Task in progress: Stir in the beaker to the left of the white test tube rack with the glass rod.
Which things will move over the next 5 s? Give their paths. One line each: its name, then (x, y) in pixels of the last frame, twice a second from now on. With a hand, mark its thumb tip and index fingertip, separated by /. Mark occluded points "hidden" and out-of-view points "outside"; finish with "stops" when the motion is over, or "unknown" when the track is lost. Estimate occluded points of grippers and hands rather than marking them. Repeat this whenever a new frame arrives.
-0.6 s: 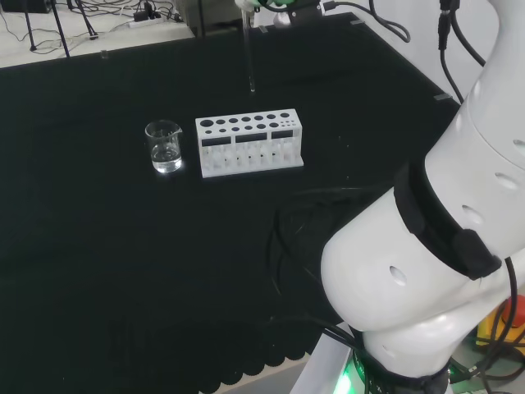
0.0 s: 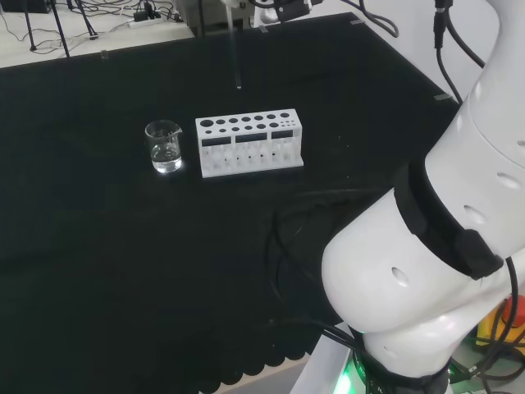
glass rod: (233, 41) (200, 51) (167, 61) (161, 75) (161, 89) (161, 109) (158, 118) (153, 119) (155, 120) stops
five-fingered robot hand: (231, 2)/(226, 1) (197, 10)/(191, 9) (163, 18)/(157, 18) (157, 31)/(151, 32) (157, 45)/(152, 46) (160, 65)/(154, 67) (157, 74)/(152, 77) (152, 76)/(145, 79) (154, 78)/(148, 82) stops

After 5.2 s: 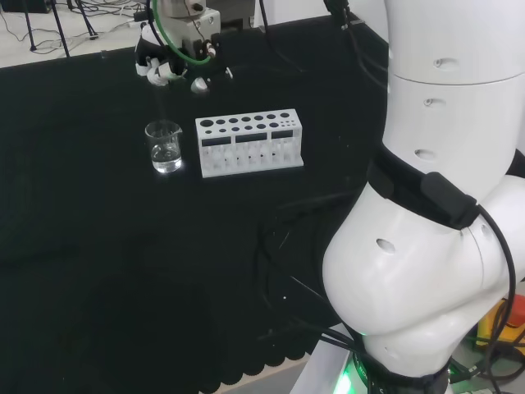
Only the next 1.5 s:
glass rod: (163, 118) (163, 122) (150, 123) (159, 117)
five-fingered robot hand: (160, 75)/(154, 78) (162, 80)/(157, 85) (144, 82)/(137, 86) (155, 74)/(149, 77)

